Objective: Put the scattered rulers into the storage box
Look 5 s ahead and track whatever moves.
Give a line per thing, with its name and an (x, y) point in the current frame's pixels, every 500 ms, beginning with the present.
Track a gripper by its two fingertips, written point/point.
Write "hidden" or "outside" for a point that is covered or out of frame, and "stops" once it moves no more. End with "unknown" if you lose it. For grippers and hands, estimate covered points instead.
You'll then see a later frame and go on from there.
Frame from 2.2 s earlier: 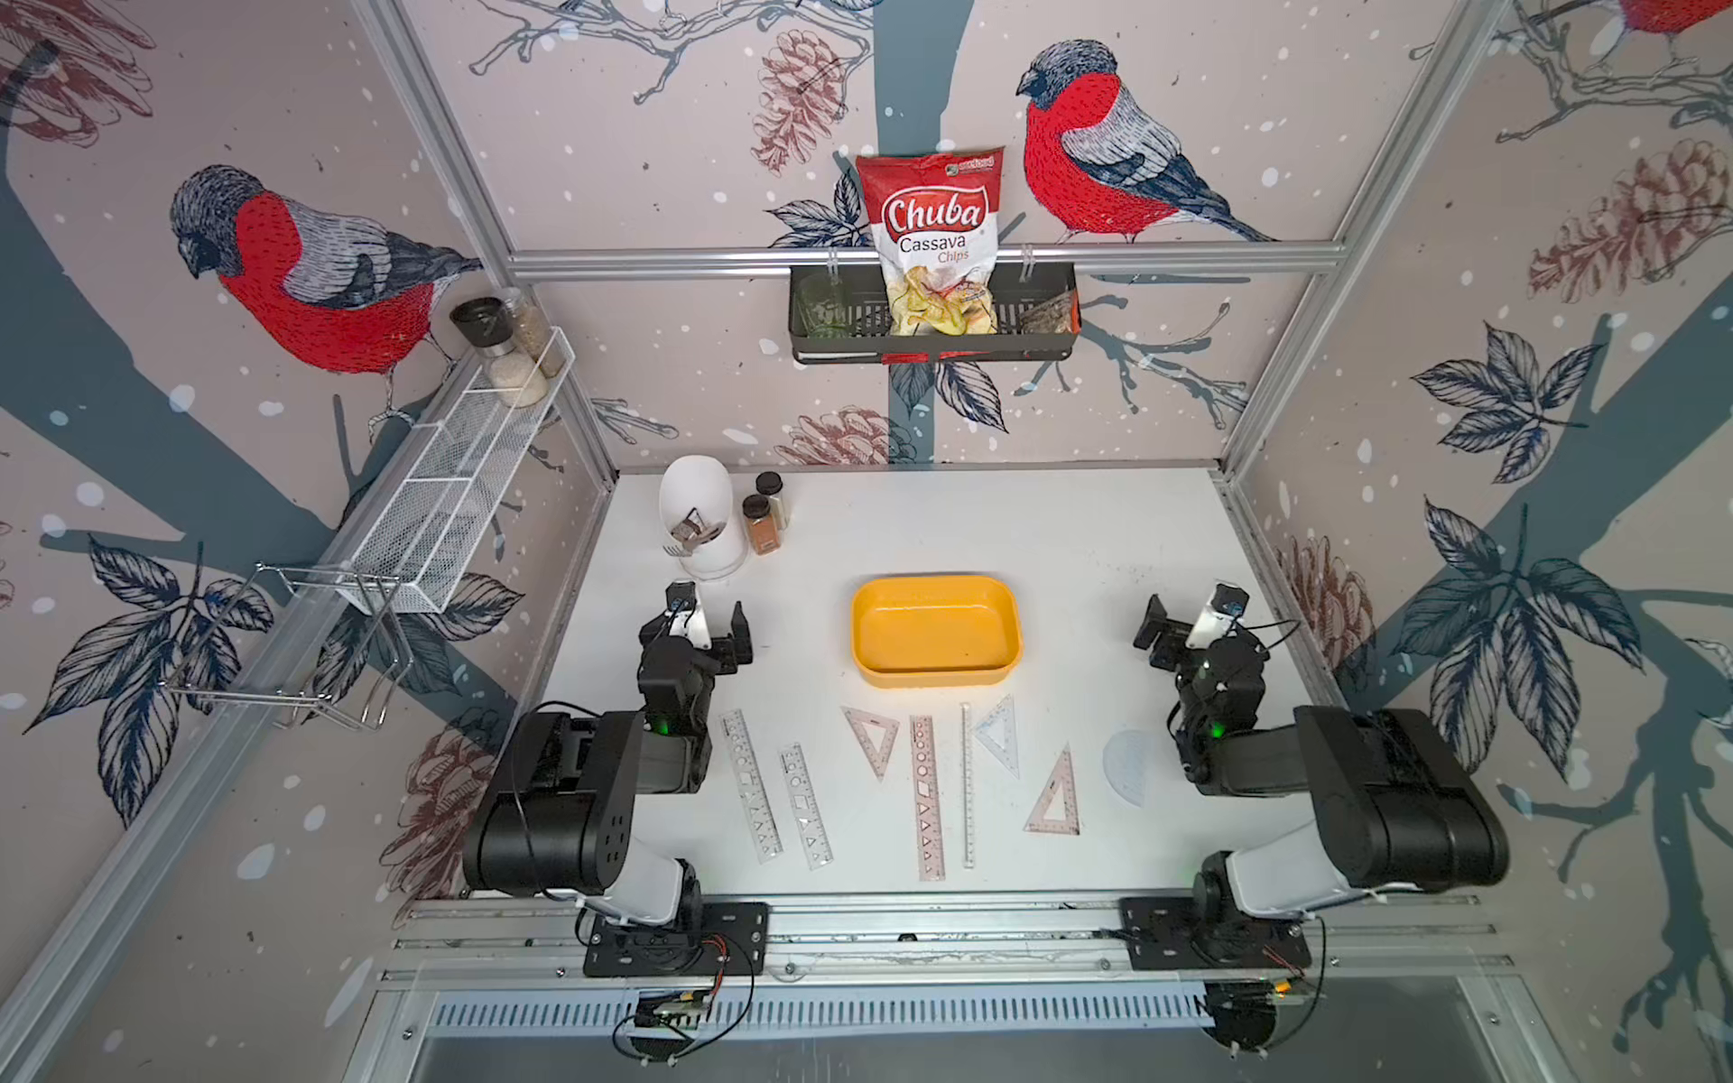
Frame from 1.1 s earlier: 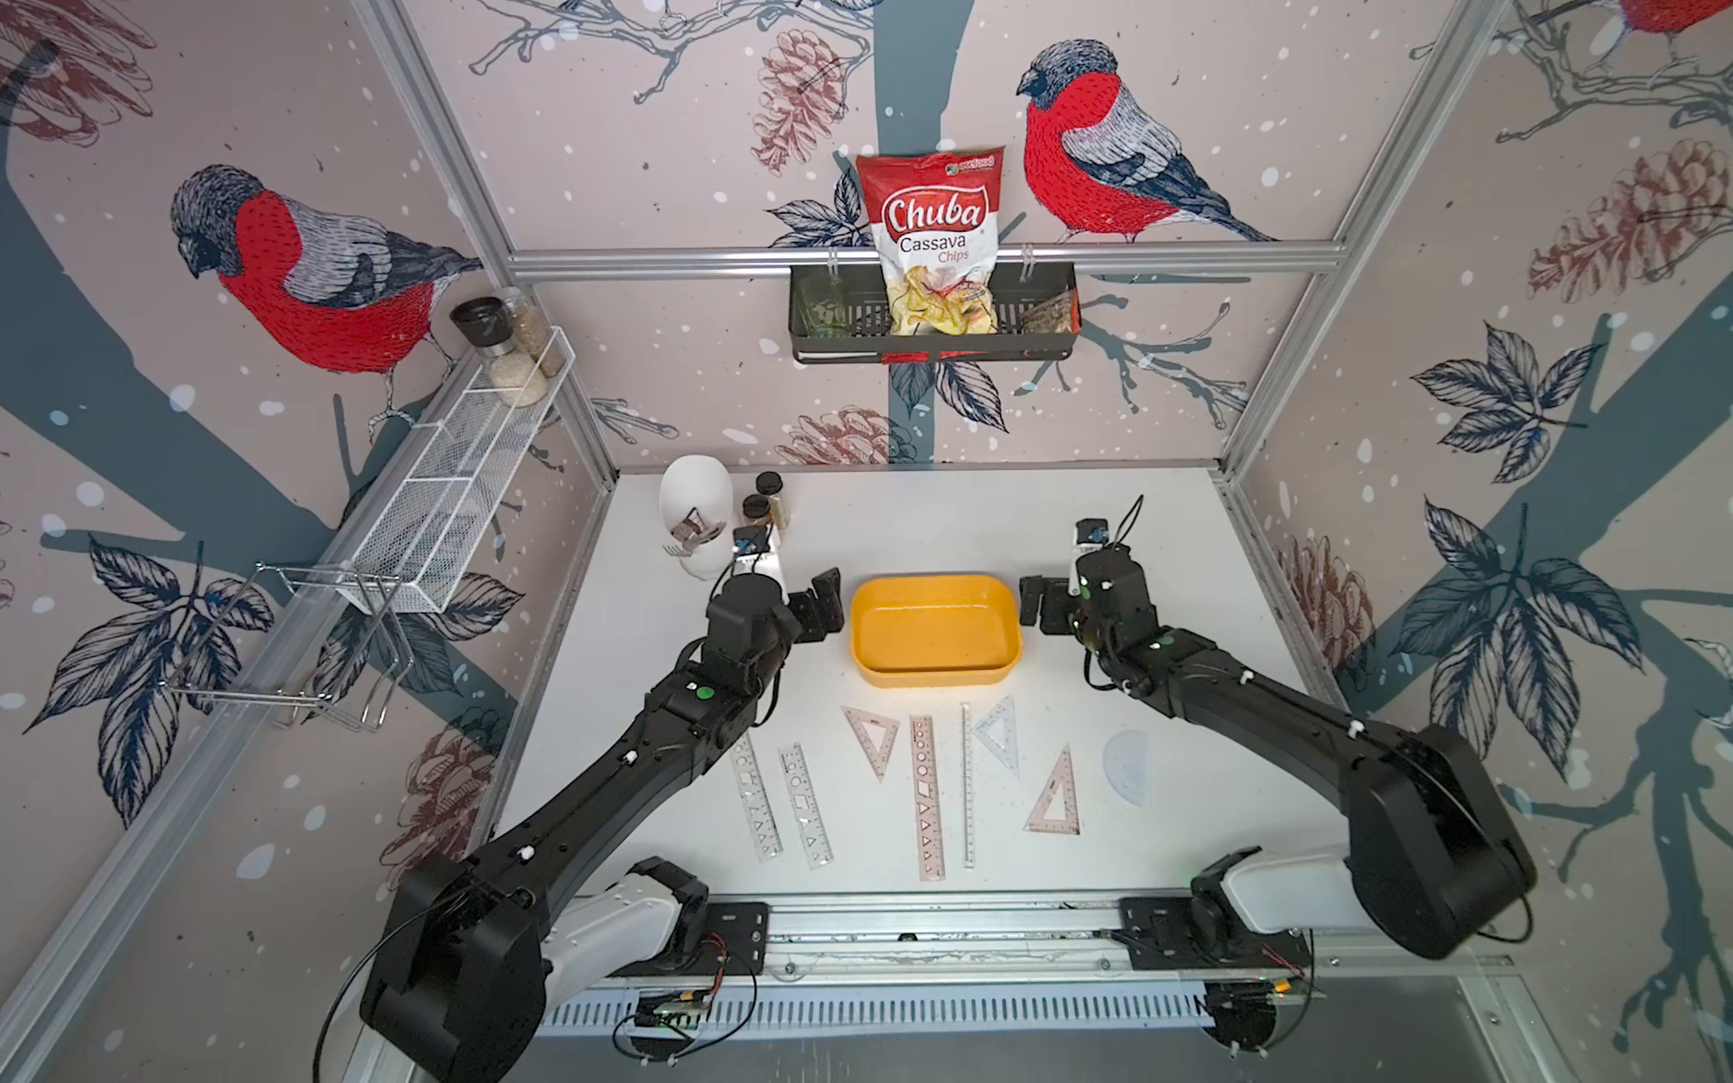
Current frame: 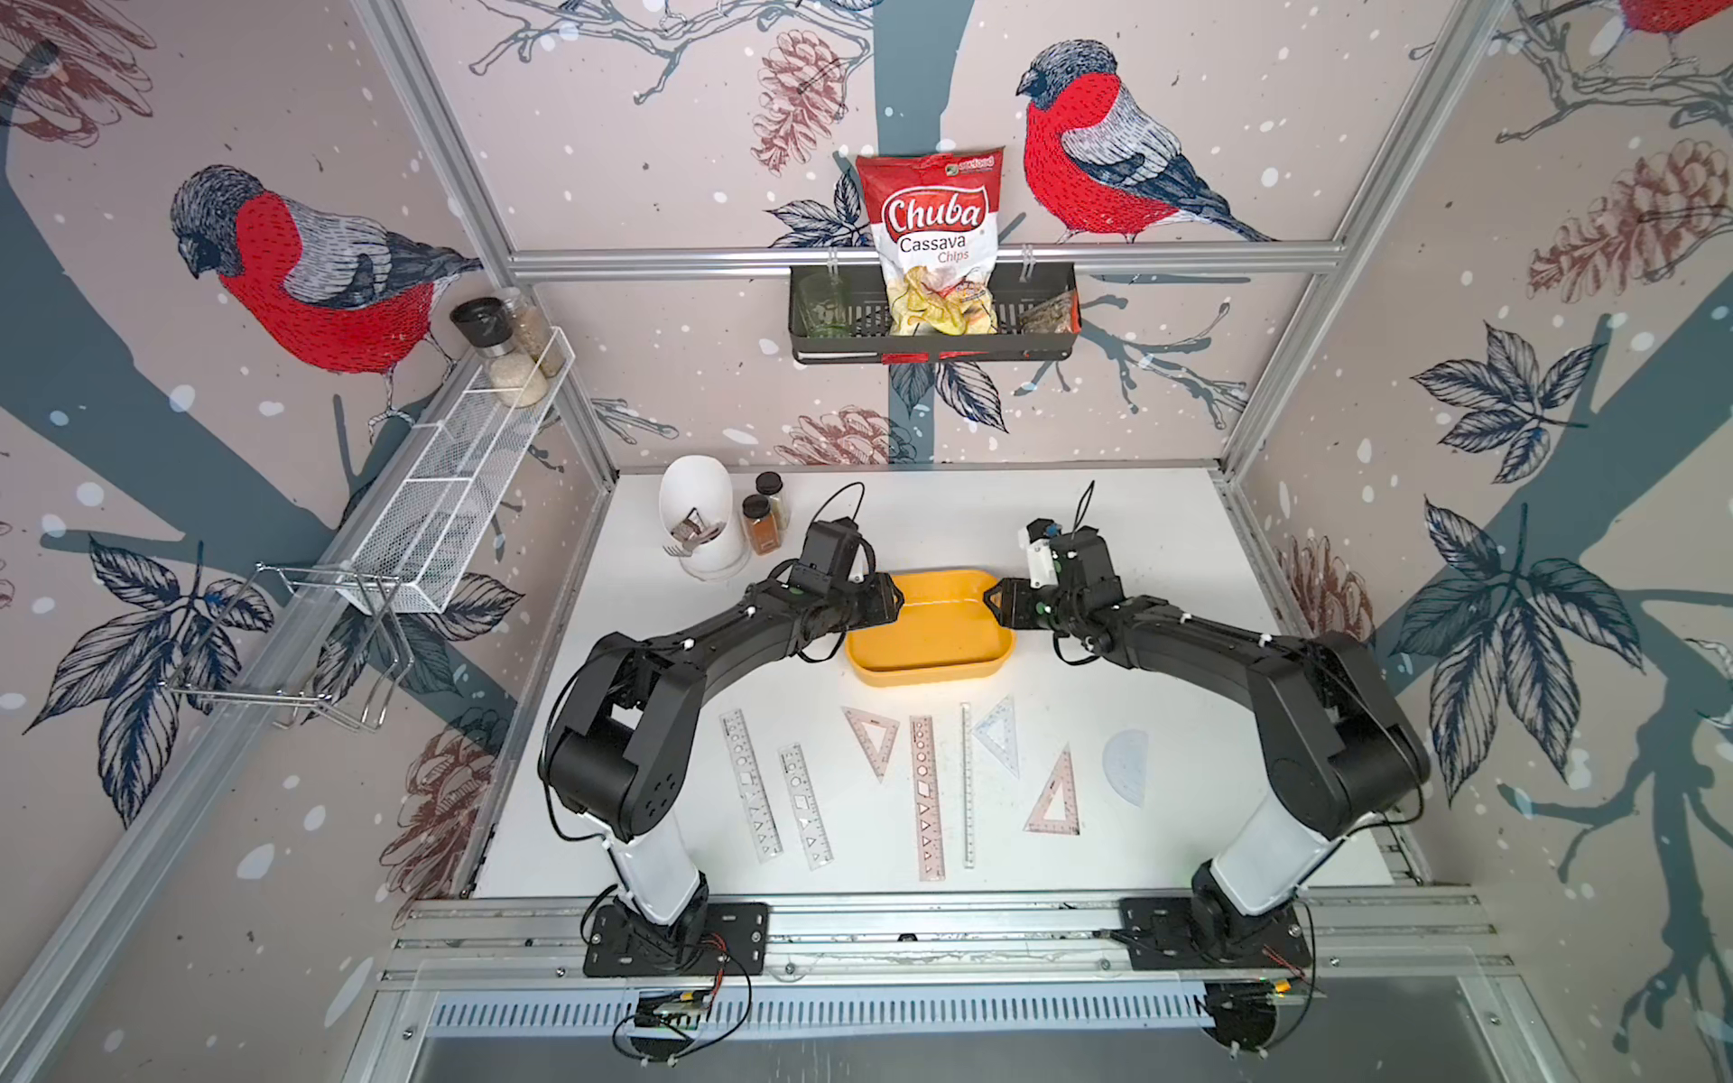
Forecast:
thin clear straight ruler: (967, 785) (967, 785) (967, 785) (967, 785) (967, 785) (967, 785) (967, 785) (967, 785) (975, 780) (975, 620) (983, 572)
robot's left gripper: (874, 602)/(902, 597) (828, 622)/(866, 613) (851, 629)/(883, 621) (865, 603)/(895, 595) (861, 581)/(893, 573) (855, 586)/(891, 581) (835, 605)/(873, 602) (830, 603)/(869, 600) (830, 605)/(869, 602) (831, 591)/(870, 588) (821, 582)/(858, 575)
robot's right gripper: (985, 596)/(1010, 596) (990, 596)/(1022, 598) (981, 602)/(1005, 604) (989, 577)/(1011, 580) (1012, 555)/(1041, 561) (973, 623)/(995, 623) (938, 754)/(965, 754) (954, 776)/(975, 777) (970, 766)/(971, 766) (965, 601)/(971, 601) (949, 526)/(953, 522)

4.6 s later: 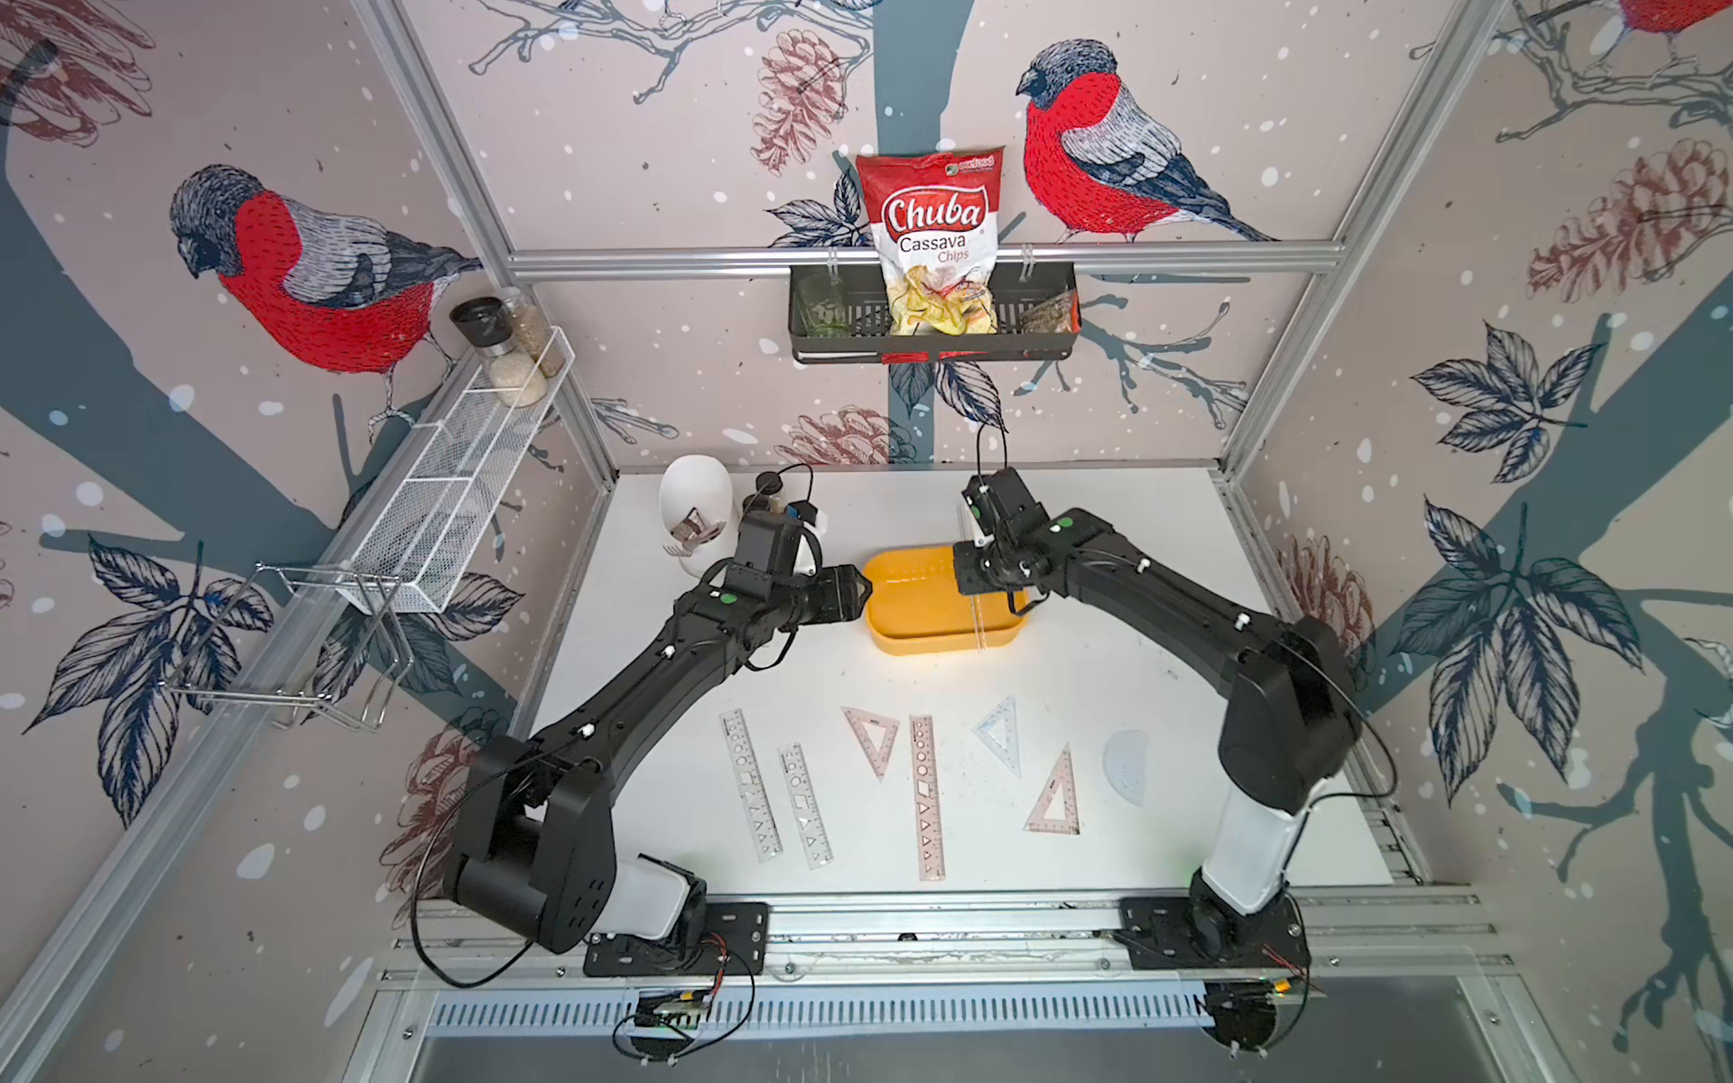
robot's left gripper: (831, 590)/(869, 586) (818, 581)/(855, 574) (818, 585)/(854, 577) (815, 584)/(851, 576) (815, 588)/(850, 579) (826, 653)/(862, 648) (813, 688)/(851, 681) stops
robot's right gripper: (966, 569)/(971, 568) (947, 537)/(950, 533) (942, 591)/(944, 586) (934, 589)/(936, 581) (925, 573)/(930, 557) (904, 676)/(920, 667) (901, 777)/(936, 767) (905, 752)/(934, 748) (911, 716)/(928, 714) (902, 763)/(940, 756) (898, 786)/(938, 778)

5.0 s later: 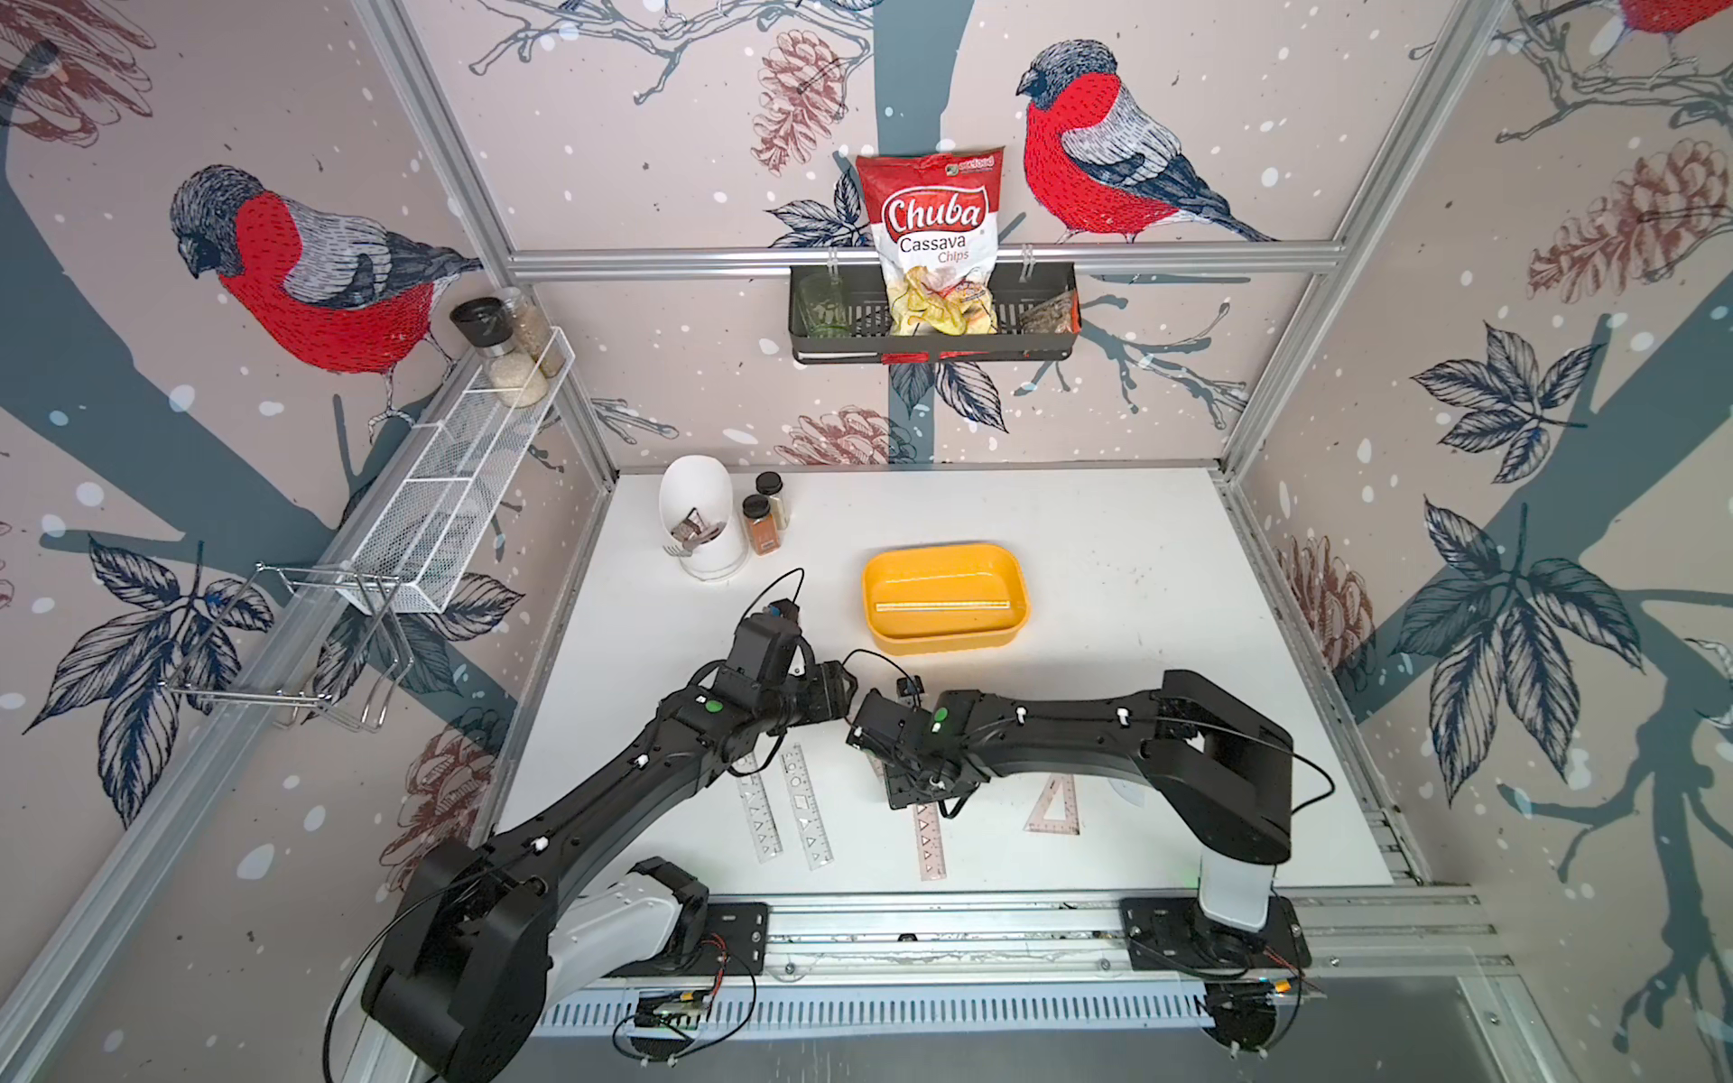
pink straight ruler: (926, 796) (934, 782) (935, 773) (936, 764) stops
robot's left gripper: (816, 690)/(855, 683) (817, 690)/(857, 683) (842, 701)/(875, 697) (893, 735)/(912, 735) (911, 745)/(929, 744) (915, 749)/(928, 749) (912, 749)/(926, 749) (918, 744)/(933, 743) stops
robot's right gripper: (900, 785)/(938, 778) (920, 761)/(941, 759) (920, 721)/(950, 719) (959, 725)/(966, 725) (947, 730)/(953, 730) (944, 733)/(949, 733) stops

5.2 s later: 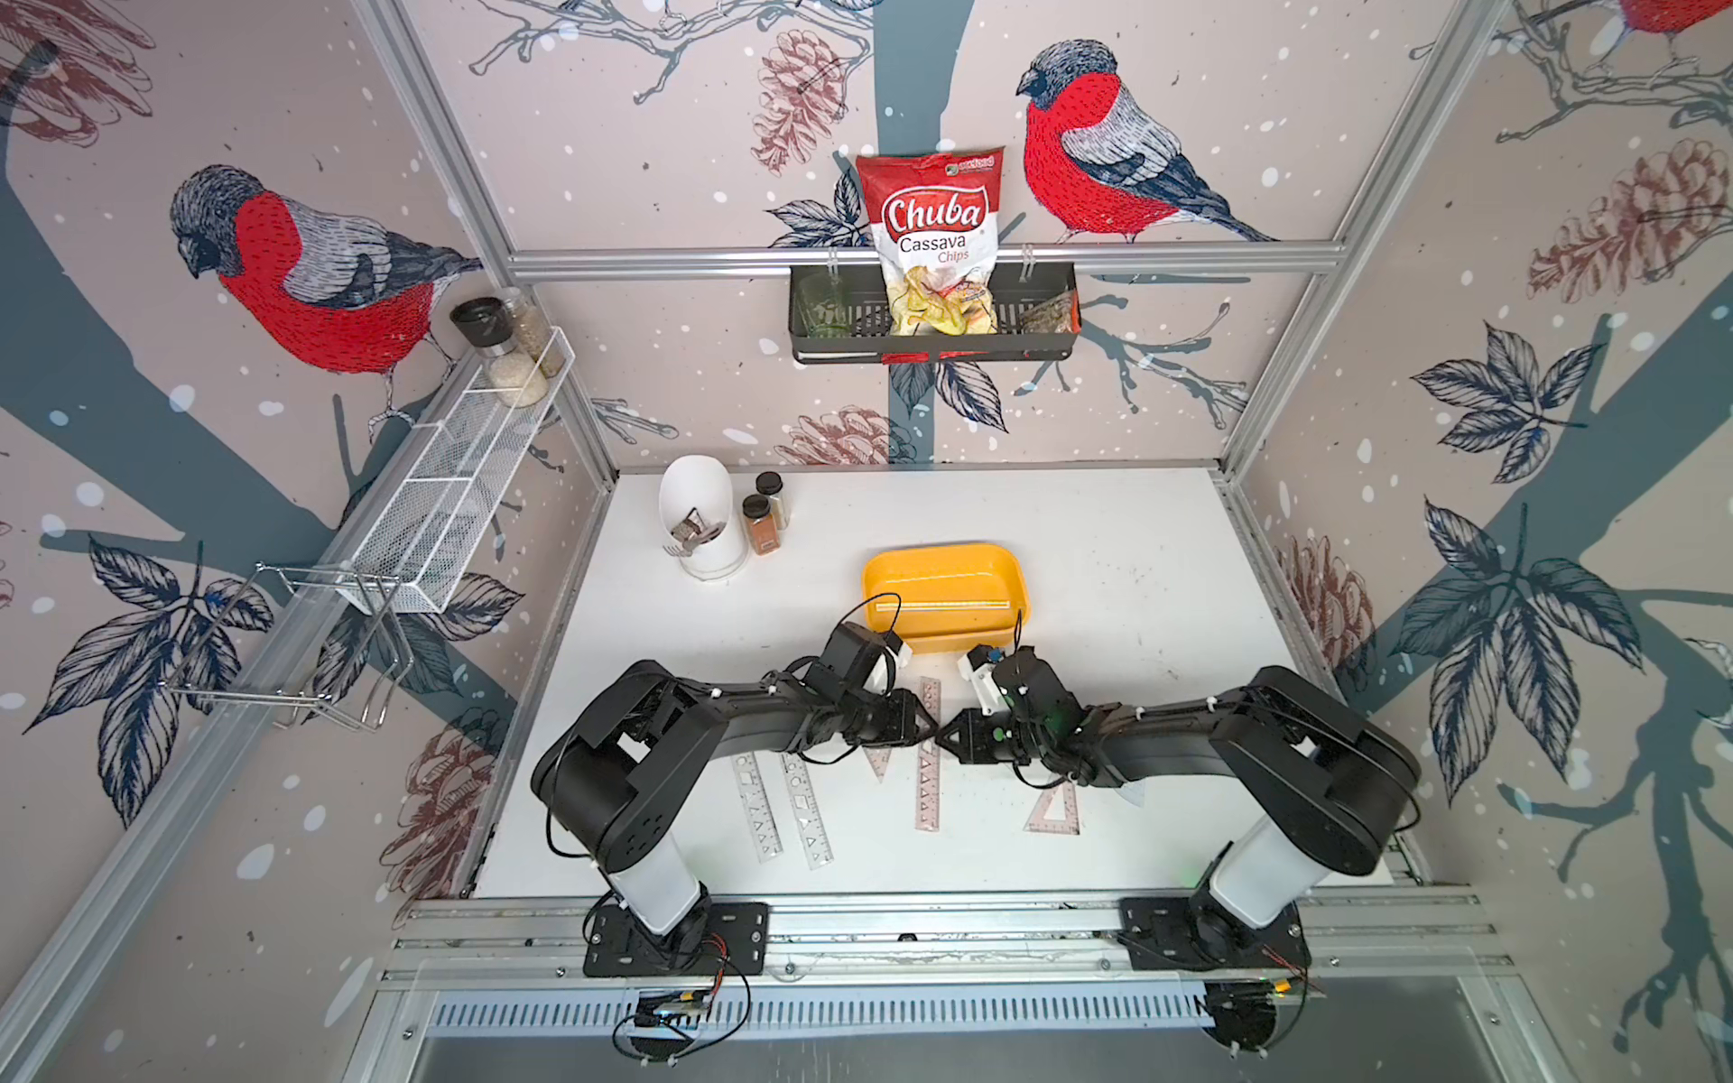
pink straight ruler: (929, 753) (926, 750) (926, 715) (933, 729) (931, 717) (931, 577) (921, 555) (921, 570) (923, 576) stops
robot's left gripper: (917, 733)/(935, 731) (926, 734)/(928, 734) (934, 695)/(936, 695) (944, 707)/(945, 707) (941, 693)/(945, 693) (852, 594)/(894, 599) (830, 595)/(875, 599) stops
robot's right gripper: (937, 739)/(941, 739) (940, 732)/(946, 732) (982, 663)/(1001, 664) (964, 653)/(972, 651) (968, 637)/(968, 637) (983, 520)/(984, 520) (965, 507)/(967, 508) (956, 525)/(957, 526) (950, 536)/(963, 542) (959, 535)/(982, 544) (971, 540)/(998, 549)

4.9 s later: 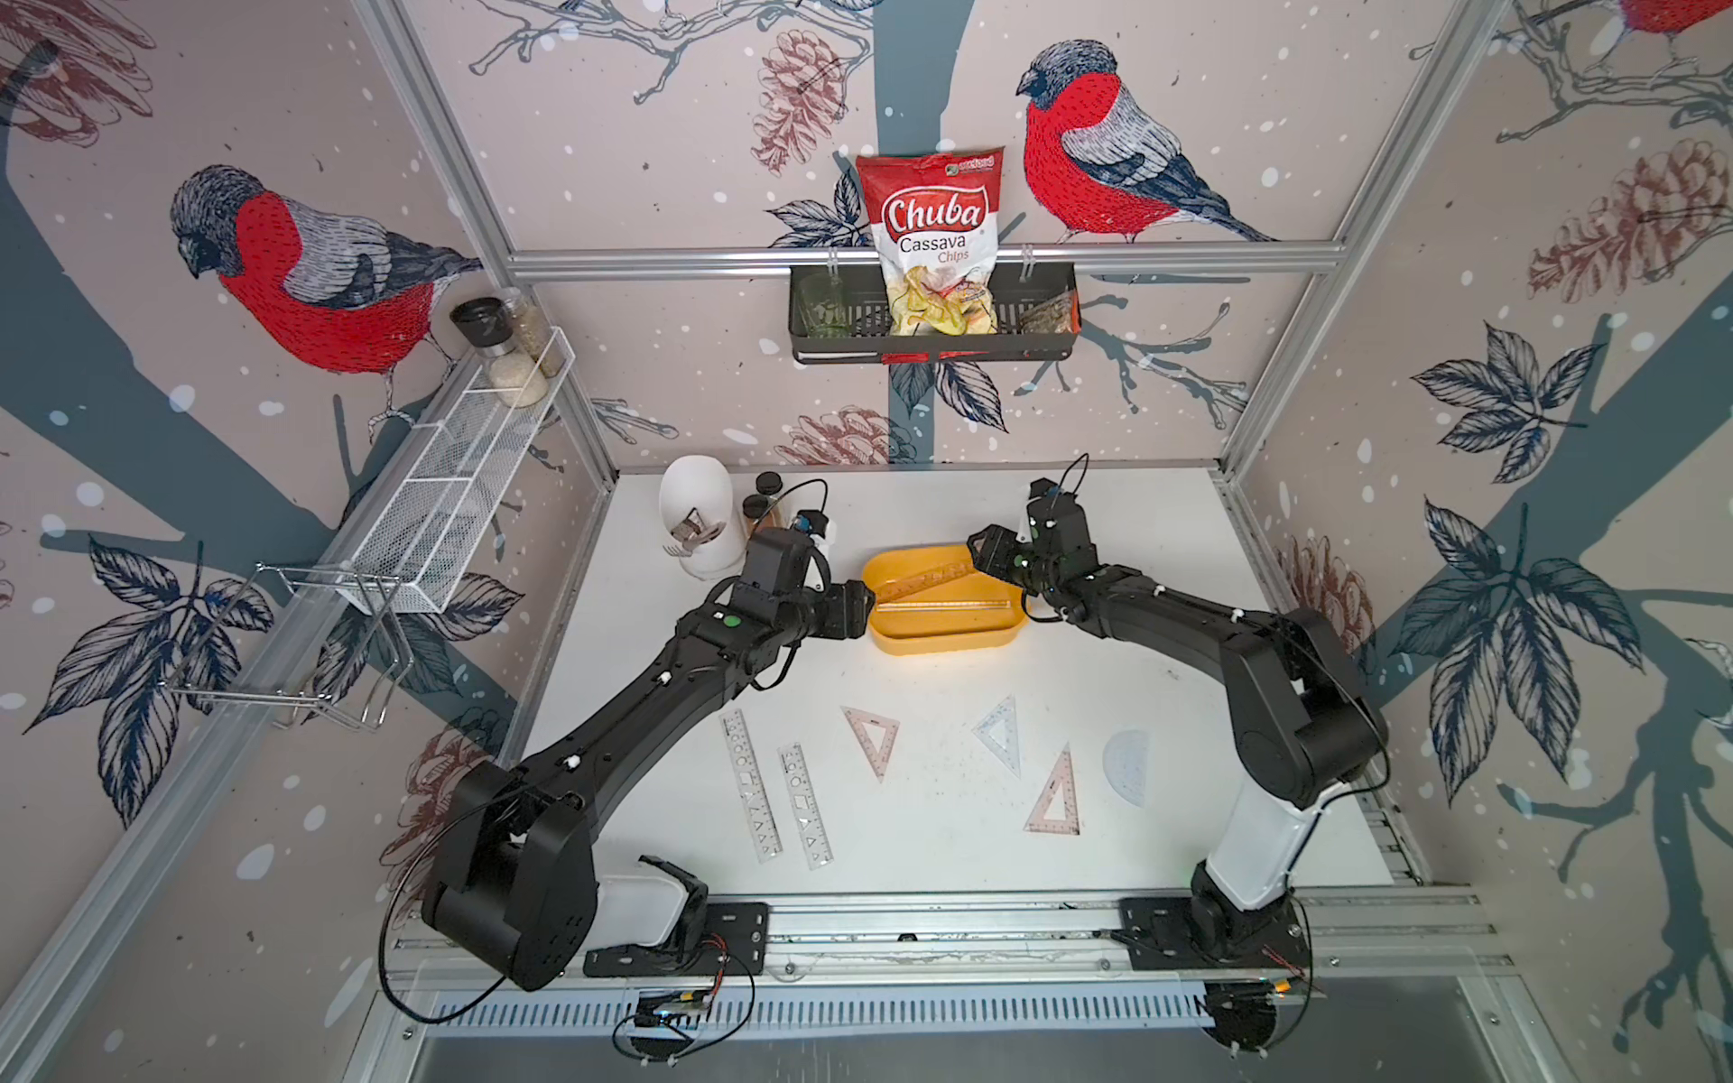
robot's left gripper: (826, 593)/(872, 597) (822, 602)/(868, 603) (813, 708)/(855, 700) (823, 724)/(862, 713) (834, 722)/(862, 714) (837, 719)/(864, 711) (831, 719)/(860, 710) (832, 713)/(864, 702) (841, 707)/(868, 698) (860, 707)/(870, 704) (873, 707)/(875, 707)
robot's right gripper: (970, 539)/(995, 549) (951, 559)/(976, 563) (887, 720)/(901, 713) (887, 737)/(892, 734) (889, 733)/(893, 731) (890, 735)/(894, 733) (887, 731)/(892, 729) (884, 734)/(889, 732) (886, 732)/(889, 731) (886, 731)/(889, 729) (904, 707)/(913, 705)

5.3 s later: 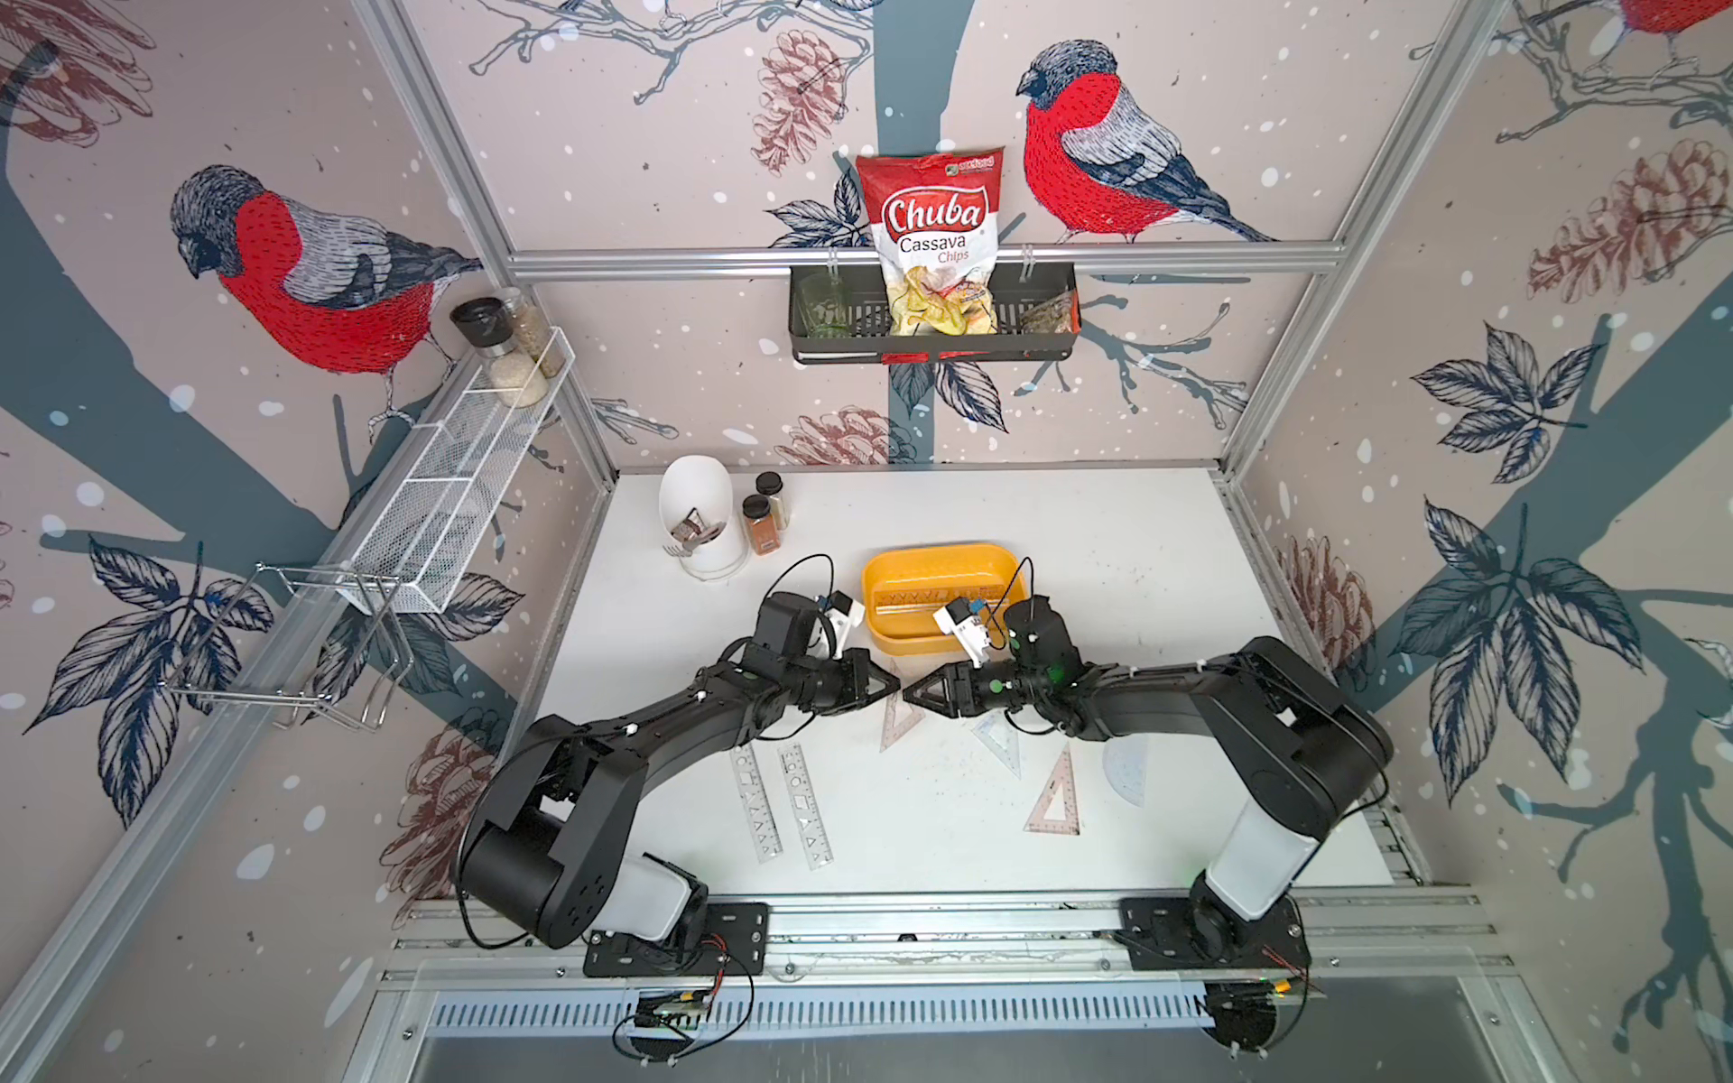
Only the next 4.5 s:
small pink triangle ruler: (896, 709) (905, 688) (912, 629) (915, 595) stops
robot's left gripper: (897, 684)/(899, 684) (908, 673)/(909, 672) (875, 609)/(905, 603) (859, 605)/(892, 600) (859, 608)/(892, 604) (893, 650)/(928, 650) (917, 709)/(952, 712) (913, 722)/(946, 723) stops
robot's right gripper: (905, 695)/(917, 691) (915, 693)/(917, 692) (924, 586)/(925, 586) (925, 578)/(926, 578) (925, 591)/(935, 592) (964, 627)/(978, 626) (998, 715)/(1017, 715) (986, 724)/(1005, 724) (978, 727)/(999, 727) (969, 757)/(990, 756)

